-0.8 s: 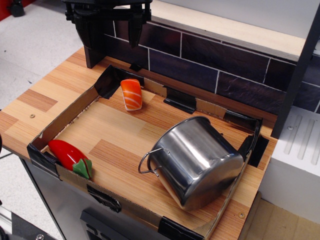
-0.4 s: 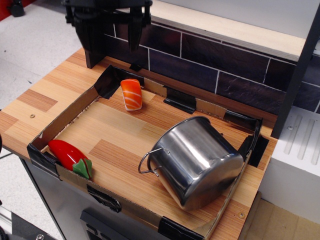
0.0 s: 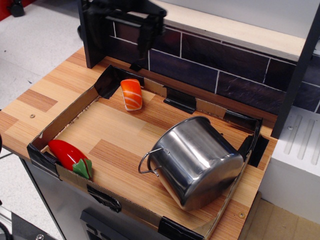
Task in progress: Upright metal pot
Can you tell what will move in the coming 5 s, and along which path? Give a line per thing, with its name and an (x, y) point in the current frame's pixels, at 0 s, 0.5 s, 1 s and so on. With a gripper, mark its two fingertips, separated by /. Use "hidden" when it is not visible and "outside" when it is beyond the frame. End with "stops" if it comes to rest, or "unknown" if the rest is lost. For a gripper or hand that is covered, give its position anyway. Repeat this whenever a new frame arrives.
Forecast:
metal pot: (194, 163) (194, 163) (194, 163) (194, 163) (194, 163) (195, 162) (195, 162) (195, 161) (188, 132) (186, 121) (190, 127)
black robot gripper: (97, 49)/(142, 58) (107, 69)/(141, 90) (117, 89)/(141, 121) (122, 107)/(140, 146) (124, 122)/(140, 165) (126, 136)/(140, 180) (128, 148)/(138, 178) (131, 161)/(136, 175) (131, 138)/(135, 148) (134, 122)/(138, 130) (135, 117)/(140, 129)

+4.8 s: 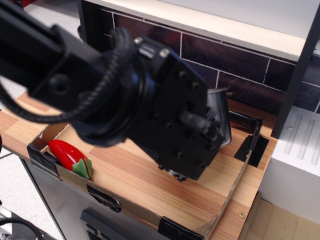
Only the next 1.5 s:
metal pot: (188, 125) (193, 130) (198, 136) (203, 141)
black robot gripper: (137, 118)/(140, 125) (132, 116)/(139, 135) (127, 114)/(138, 144) (122, 112)/(138, 154)

